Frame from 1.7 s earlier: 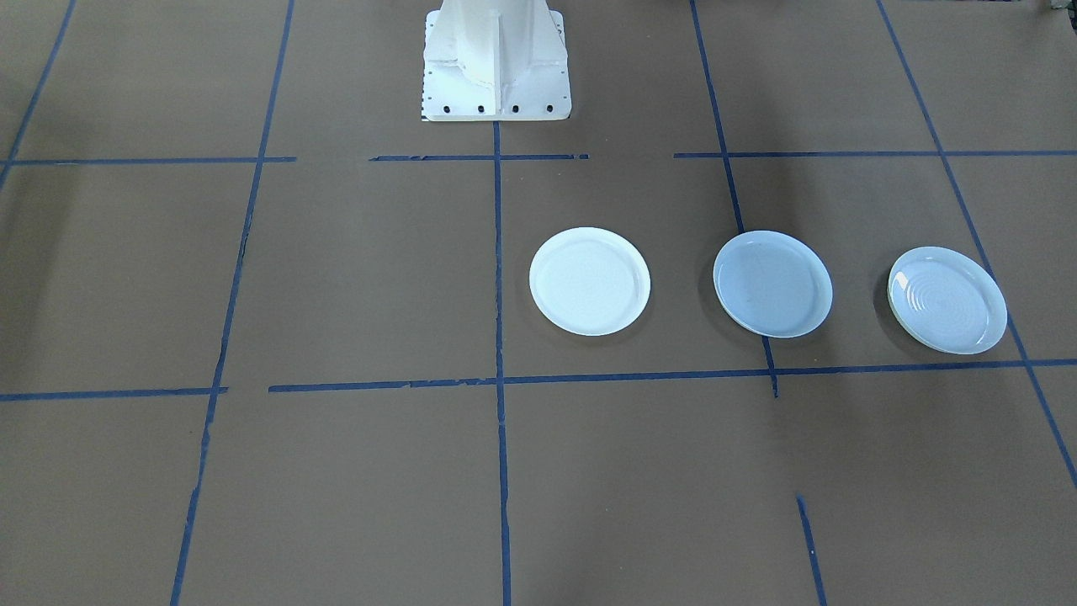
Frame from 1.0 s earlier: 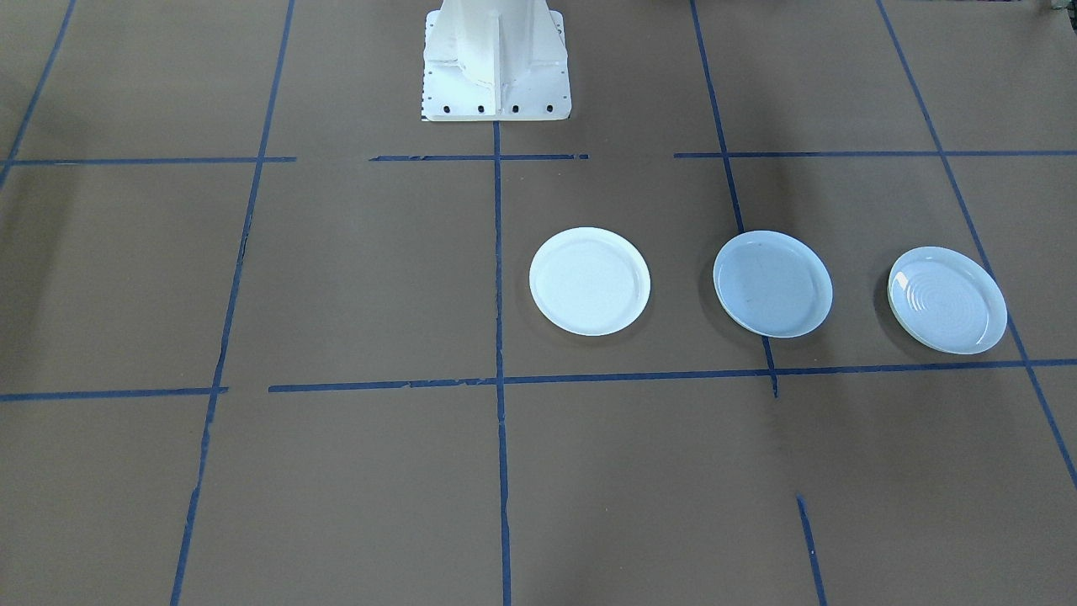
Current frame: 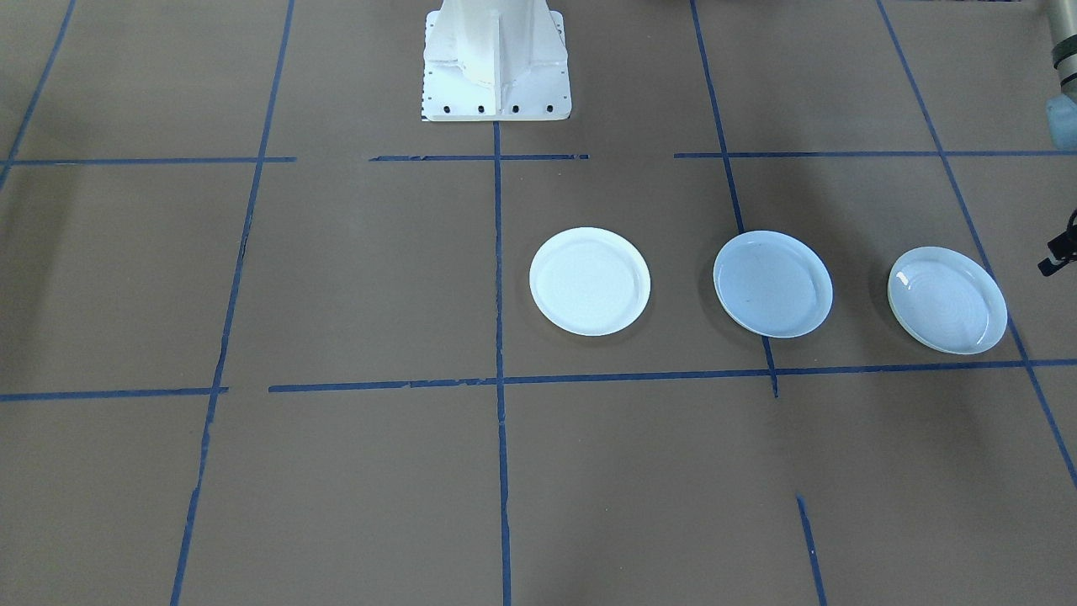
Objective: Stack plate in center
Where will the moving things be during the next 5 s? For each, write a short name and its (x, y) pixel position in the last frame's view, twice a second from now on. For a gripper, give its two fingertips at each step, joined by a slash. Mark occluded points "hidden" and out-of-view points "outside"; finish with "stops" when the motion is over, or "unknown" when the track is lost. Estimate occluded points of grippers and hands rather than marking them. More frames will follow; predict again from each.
light blue plate: (947, 300) (947, 300) (946, 296) (942, 286) (938, 276) (922, 271) (878, 274) (835, 278) (800, 281) (787, 282) (774, 283)
black robot gripper: (1042, 269)/(1052, 258) (1005, 285)/(1015, 274) (980, 291)/(990, 282) (979, 279)/(986, 275) (977, 267)/(982, 269) (962, 260)/(966, 265) (919, 262)/(922, 267) (875, 264)/(879, 269) (837, 264)/(844, 269) (809, 255)/(831, 261) (776, 249)/(812, 255)

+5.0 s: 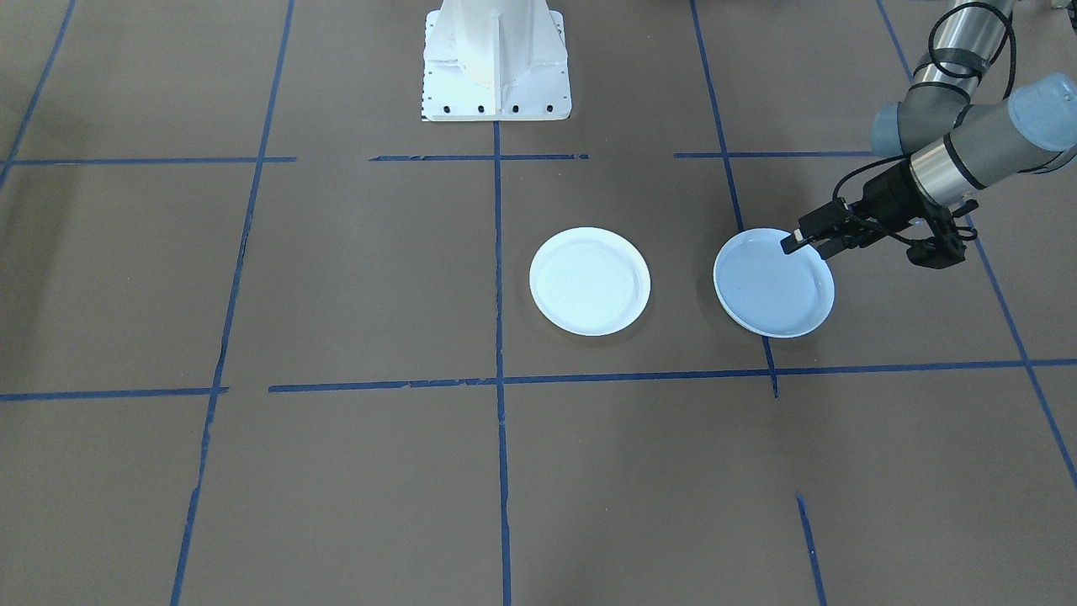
white plate: (589, 281) (589, 281) (589, 281) (588, 281) (602, 276) (637, 265) (671, 253) (726, 265) (781, 278) (789, 270) (782, 276)
black robot gripper: (784, 247)/(819, 254) (695, 262)/(735, 266) (636, 269)/(671, 272) (632, 262)/(647, 266) (646, 255)/(649, 260) (684, 250)/(688, 255) (723, 244)/(727, 249) (777, 256)/(781, 262) (830, 269)/(835, 274) (837, 262)/(841, 268) (845, 260)/(868, 269)

